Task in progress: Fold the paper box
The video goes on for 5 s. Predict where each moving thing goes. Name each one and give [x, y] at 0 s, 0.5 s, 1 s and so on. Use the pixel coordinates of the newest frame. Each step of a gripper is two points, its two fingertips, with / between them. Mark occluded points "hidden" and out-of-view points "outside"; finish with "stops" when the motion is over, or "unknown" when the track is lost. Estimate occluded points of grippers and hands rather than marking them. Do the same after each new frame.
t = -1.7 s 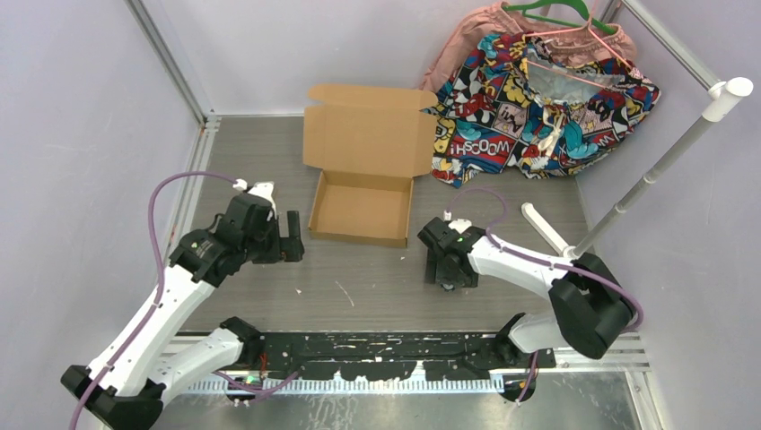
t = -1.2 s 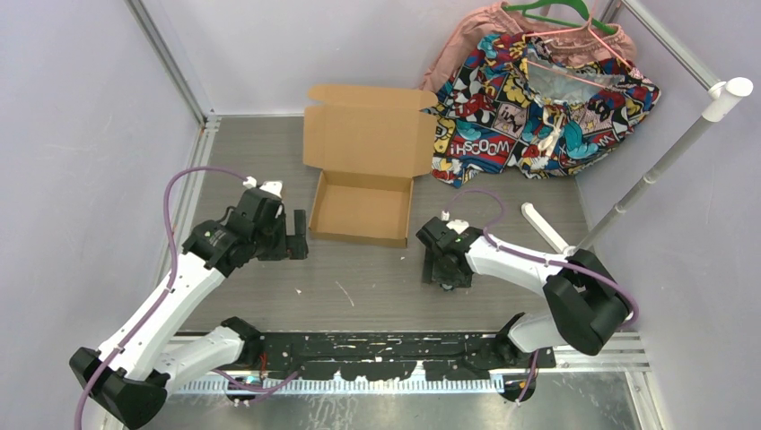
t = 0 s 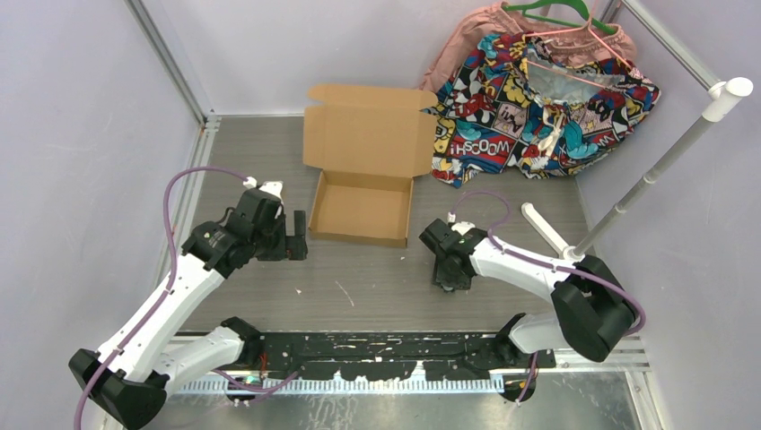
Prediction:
small round black-and-white disc: [447, 285] [436, 262] [415, 232] [391, 212] stops
robot's left gripper: [267, 249]/[306, 249] [267, 249]/[305, 248] [266, 248]/[304, 248] [262, 247]/[301, 247] [262, 245]/[301, 245] [280, 194]/[317, 191] [281, 141]/[313, 136] [280, 122]/[307, 121] [283, 119]/[307, 118] [290, 116]/[311, 115] [295, 115]/[314, 114]
robot's right gripper: [442, 284]/[456, 287] [432, 263]/[447, 265] [411, 230]/[426, 231] [383, 206]/[397, 206] [365, 208]/[387, 205] [401, 150]/[422, 154] [428, 125]/[445, 129] [429, 121]/[443, 122] [429, 122]/[441, 122] [426, 115]/[437, 114] [425, 117]/[432, 117]

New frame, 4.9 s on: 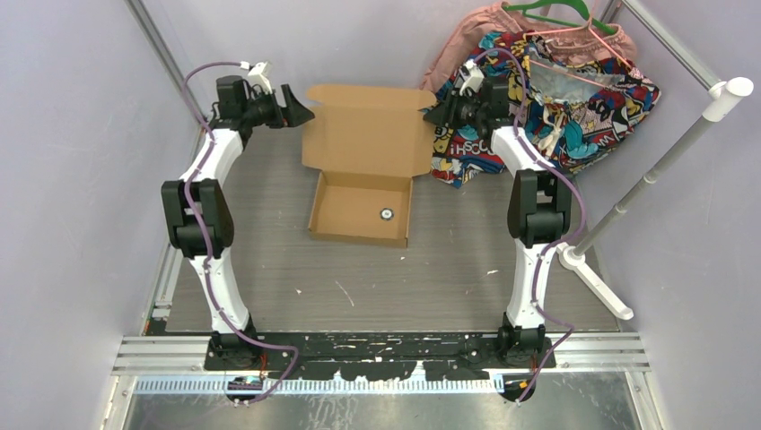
brown cardboard box: [366, 166] [363, 167] [360, 171] [358, 178] [357, 184] [356, 191] [354, 200] [354, 204] [355, 207] stops
small round black-and-white disc: [386, 214] [384, 215] [381, 218] [377, 225] [376, 231] [377, 239] [377, 249] [379, 253] [381, 256] [385, 260] [386, 262]
robot's left gripper: [295, 115]/[314, 114] [298, 117]/[314, 117] [308, 121]/[317, 121] [311, 126]/[317, 126] [312, 132]/[316, 132] [311, 142]/[313, 143] [308, 153]/[310, 153] [304, 158]/[315, 159] [300, 160]/[308, 161] [296, 149]/[304, 150] [275, 157]/[293, 159]
robot's right gripper: [425, 117]/[433, 117] [425, 117]/[430, 117] [425, 119]/[428, 118] [418, 125]/[420, 125] [410, 130]/[412, 130] [408, 138]/[409, 137] [406, 147]/[407, 147] [405, 149]/[406, 148] [408, 151]/[409, 151] [411, 154]/[412, 154] [412, 156]/[413, 156]

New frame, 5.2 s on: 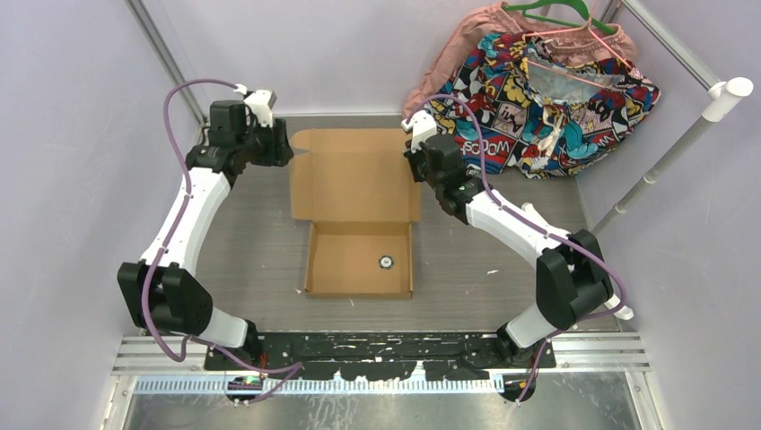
brown cardboard box: [358, 213] [358, 214] [358, 214] [356, 213] [354, 212] [354, 211] [357, 202] [361, 197] [359, 201] [354, 206] [350, 210]
small round black-and-white disc: [386, 263] [386, 264] [386, 264] [382, 264] [379, 264] [379, 264] [381, 252] [386, 246] [386, 248] [383, 251] [380, 255]
robot's left gripper: [275, 151]/[293, 153] [289, 160]/[302, 161] [295, 161]/[299, 162] [299, 163]/[299, 163] [295, 162]/[295, 162] [297, 164]/[298, 164] [305, 153]/[306, 154] [310, 155]/[311, 155] [308, 161]/[309, 161] [303, 167]/[304, 167] [297, 174]/[299, 174]

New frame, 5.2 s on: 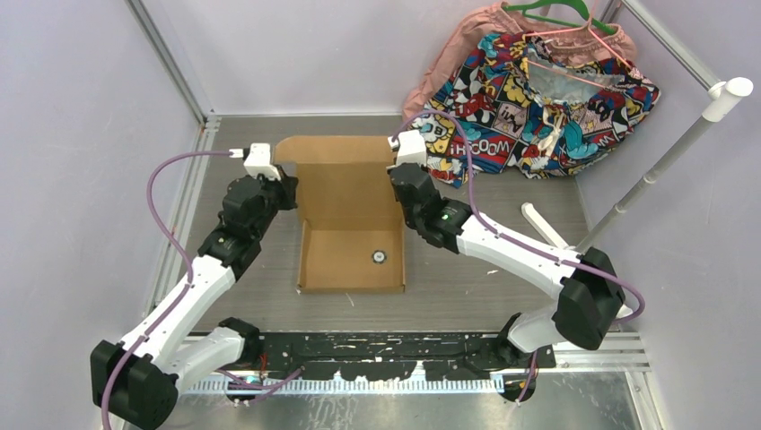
brown cardboard box: [348, 213] [347, 215] [348, 207] [361, 188] [362, 186] [359, 188] [355, 193] [352, 198] stops
small round black-and-white disc: [378, 257] [377, 259] [376, 253] [388, 231] [389, 225] [387, 225] [384, 226] [382, 229] stops
robot's left gripper: [295, 178]/[296, 178] [292, 182]/[294, 182] [299, 171]/[301, 171] [312, 151]/[314, 151] [312, 148]/[314, 148] [306, 161]/[308, 161] [302, 170]/[304, 170] [301, 179]/[303, 179] [303, 186]/[304, 186] stops
robot's right gripper: [406, 171]/[406, 171] [403, 174]/[403, 174] [405, 168]/[405, 168] [419, 144]/[419, 144] [415, 140]/[415, 140] [411, 148]/[411, 148] [407, 158]/[407, 158] [406, 167]/[406, 167] stops

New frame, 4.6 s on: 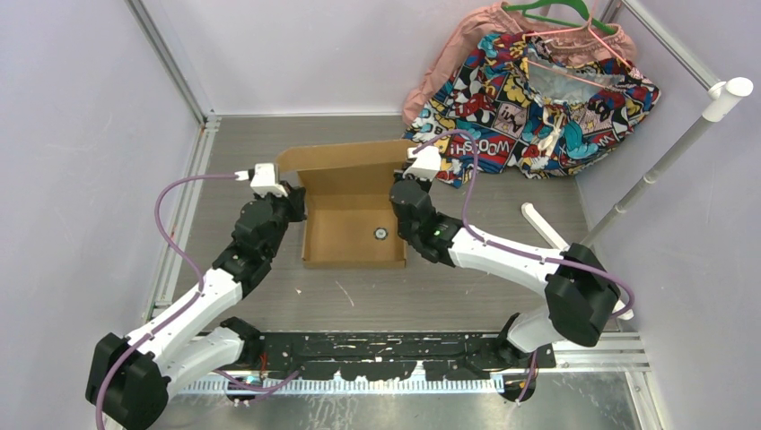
brown cardboard box: [351, 202] [351, 203] [346, 199] [343, 216] [346, 225] [354, 226] [359, 227] stops
small round black-and-white disc: [380, 234] [379, 234] [375, 213] [375, 213] hidden hidden hidden hidden hidden hidden hidden
robot's left gripper: [302, 188]/[303, 188] [301, 187]/[305, 187] [301, 192]/[304, 192] [300, 208]/[302, 208] [305, 229]/[308, 229] [312, 249]/[317, 249] [311, 254]/[315, 254] [310, 257]/[317, 258] [303, 263]/[311, 263] [292, 267]/[295, 266] [288, 256]/[290, 256]
robot's right gripper: [404, 172]/[404, 172] [402, 172]/[402, 172] [401, 185]/[401, 185] [399, 204]/[399, 204] [404, 221]/[405, 221] [408, 234]/[412, 233] [408, 238]/[426, 236] [414, 228]/[435, 226] [386, 203]/[408, 199] [368, 212]/[387, 207] [378, 242]/[395, 238]

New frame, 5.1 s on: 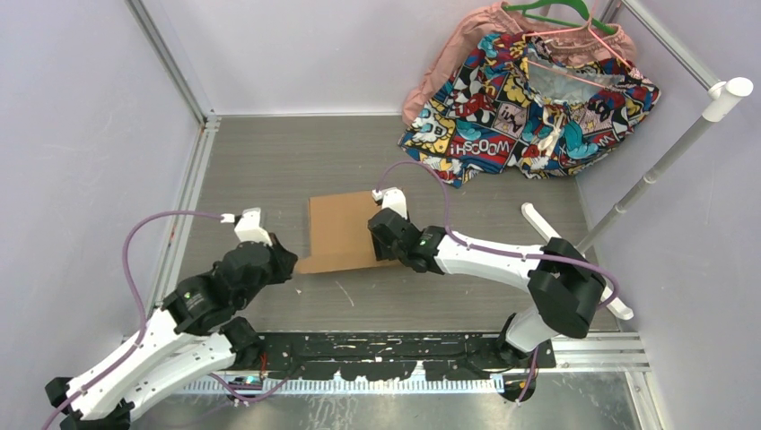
robot's left gripper: [294, 255]/[296, 255] [315, 259]/[317, 259] [320, 241]/[322, 241] [292, 242]/[326, 245] [287, 262]/[322, 266] [290, 252]/[327, 254] [291, 239]/[325, 236] [298, 246]/[331, 244] [297, 238]/[330, 235] [284, 245]/[317, 238] [292, 245]/[320, 238]
robot's right gripper: [379, 245]/[396, 240] [376, 241]/[392, 237] [387, 234]/[407, 229] [414, 240]/[450, 235] [432, 262]/[466, 261] [422, 254]/[451, 250] [402, 222]/[415, 220] [398, 235]/[412, 232] [399, 233]/[415, 229] [405, 225]/[428, 224] [397, 223]/[418, 226]

